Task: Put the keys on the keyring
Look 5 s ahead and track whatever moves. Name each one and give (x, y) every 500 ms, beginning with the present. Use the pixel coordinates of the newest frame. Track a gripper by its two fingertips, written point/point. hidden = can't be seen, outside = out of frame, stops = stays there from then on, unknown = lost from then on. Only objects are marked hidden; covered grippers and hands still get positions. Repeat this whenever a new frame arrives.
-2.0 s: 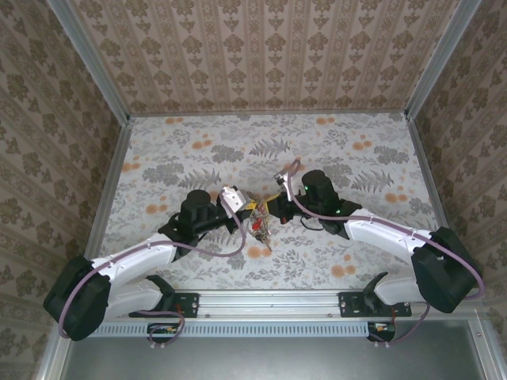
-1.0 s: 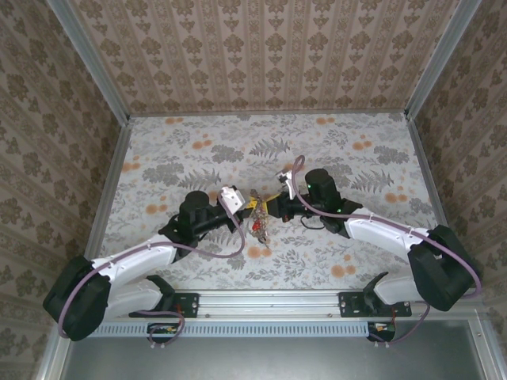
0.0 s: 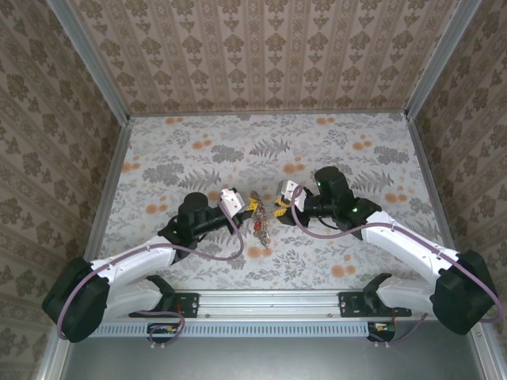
large metal keyring with small rings: (261, 218) (264, 220) (265, 221) (267, 224) (269, 228) (270, 229) (271, 229) (271, 229) (272, 228) stops
red-headed key: (257, 227) (259, 227) (260, 230) (262, 233) (263, 233) (263, 234) (263, 234) (263, 234) (265, 234) stops
key with red tag: (259, 225) (261, 226) (262, 227) (264, 230) (265, 232) (265, 233) (265, 233) (265, 234) (266, 234) stops
robot's left gripper: (257, 204)/(257, 204) (258, 206)/(258, 206) (260, 208)/(260, 208) (261, 209)/(261, 209) (259, 202)/(262, 212) (264, 211)/(266, 222) (270, 212)/(271, 216) (270, 211)/(271, 216) (271, 213)/(271, 214) stops
robot's right gripper: (274, 213)/(276, 204) (268, 209)/(268, 200) (268, 214)/(268, 206) (267, 212)/(267, 209) (270, 214)/(270, 213) (274, 217)/(274, 217) (274, 216)/(274, 215) (273, 215)/(273, 214) (274, 213)/(274, 212) (277, 215)/(277, 210) (278, 214)/(279, 209)

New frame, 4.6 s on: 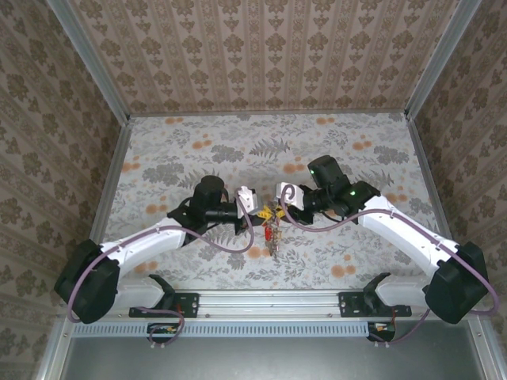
red-headed key: (268, 234) (267, 231) (266, 227) (264, 223) (263, 221) (272, 222) stops
robot's left gripper: (271, 215)/(271, 215) (271, 212)/(271, 212) (271, 210)/(271, 210) (274, 207)/(274, 207) (277, 205)/(277, 205) (278, 208)/(278, 208) (277, 210)/(277, 211) stops

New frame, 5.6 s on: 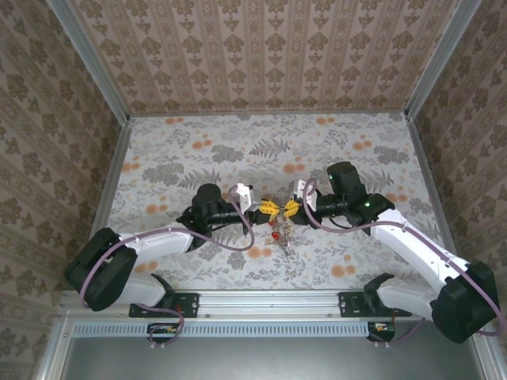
large metal keyring with small rings: (282, 223) (281, 228) (281, 232) (282, 234) (280, 232) (278, 230) (278, 230) (278, 229) (278, 225) stops
red-headed key: (273, 224) (276, 225) (276, 233) (275, 239) (274, 234) (274, 226) stops
robot's left gripper: (278, 211)/(278, 211) (276, 211)/(277, 220) (277, 215)/(278, 222) (281, 219)/(281, 219) (279, 219)/(279, 219) (279, 215)/(279, 215) (277, 215)/(277, 215) (277, 212)/(277, 212) (278, 211)/(278, 211) (281, 206)/(281, 206) (282, 206)/(282, 206)

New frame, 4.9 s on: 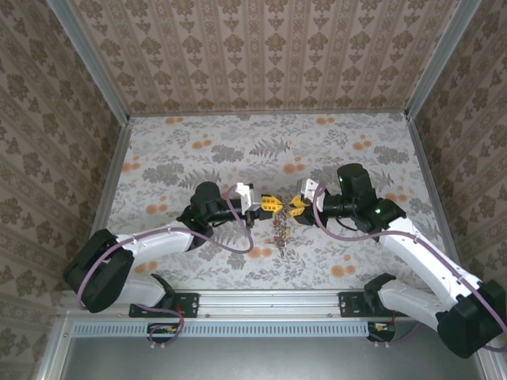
red-headed key: (276, 223) (276, 223) (276, 221) (279, 222) (284, 223) (283, 224) (283, 225) (284, 225) (286, 223) (289, 220) (288, 217)
robot's left gripper: (282, 206)/(282, 206) (281, 206)/(281, 206) (282, 205)/(282, 205) (275, 203)/(277, 211) (278, 208)/(279, 217) (284, 215)/(284, 221) (285, 213)/(285, 218) (287, 212)/(287, 214) (287, 209)/(287, 209) (286, 209)/(286, 209) (283, 201)/(283, 201)
robot's right gripper: (289, 212)/(291, 205) (284, 213)/(285, 205) (282, 211)/(282, 210) (287, 215)/(287, 214) (293, 216)/(293, 215) (291, 214)/(291, 214) (291, 215)/(291, 214) (291, 214)/(291, 214) (291, 212)/(291, 211) (291, 211)/(292, 203) (294, 208)/(295, 200)

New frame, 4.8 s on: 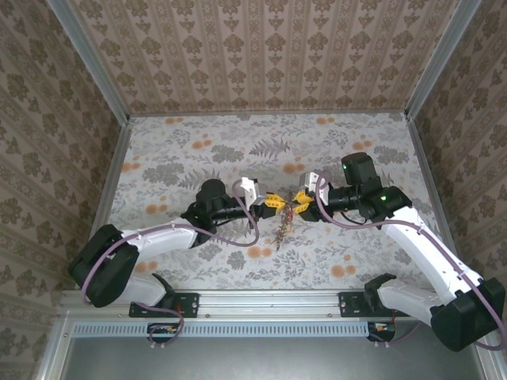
large metal keyring with small rings: (287, 218) (287, 217) (289, 219) (290, 222) (284, 230) (285, 234) (292, 234) (289, 237) (284, 236) (285, 233) (287, 229)
red-headed key: (289, 217) (287, 216) (287, 217) (289, 219) (290, 224) (288, 227) (288, 228) stops
key with red tag: (280, 234) (282, 234) (284, 239) (287, 240) (277, 246) (278, 250) (279, 250) (282, 252) (280, 253) (280, 252) (286, 249)
robot's left gripper: (284, 204)/(284, 204) (285, 201)/(285, 201) (285, 202)/(285, 202) (288, 204)/(288, 204) (280, 203)/(281, 214) (282, 214)/(283, 226) (284, 210)/(285, 216) (279, 211)/(281, 221) (282, 213)/(283, 220) (284, 218)/(284, 218) (283, 212)/(283, 212)
robot's right gripper: (293, 210)/(294, 202) (293, 206)/(295, 197) (292, 204)/(292, 203) (291, 207)/(291, 206) (288, 216)/(288, 216) (289, 217)/(289, 216) (292, 219)/(292, 218) (291, 217)/(291, 216) (288, 219)/(288, 218) (288, 219)/(288, 214) (291, 217)/(292, 210)

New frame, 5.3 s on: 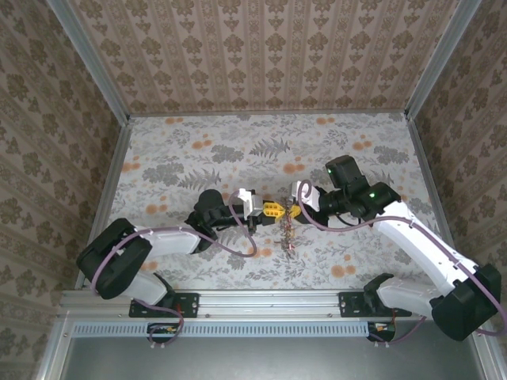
key with red tag: (290, 247) (288, 247) (286, 246) (284, 246) (284, 247) (284, 247) (283, 247) (281, 248) stops
robot's left gripper: (284, 212)/(284, 212) (285, 212)/(285, 212) (288, 213)/(288, 213) (289, 212)/(289, 212) (289, 212)/(289, 212) (286, 202)/(287, 213) (286, 209)/(288, 219) (289, 212)/(290, 220) (291, 215)/(291, 215) (288, 218)/(288, 218) (289, 220)/(289, 220)
robot's right gripper: (290, 216)/(290, 214) (291, 215)/(291, 215) (296, 214)/(297, 206) (292, 215)/(293, 208) (292, 215)/(292, 210) (294, 215)/(294, 214) (295, 217)/(295, 217) (295, 218)/(295, 217) (294, 216)/(294, 215) (296, 219)/(297, 213) (294, 220)/(294, 219)

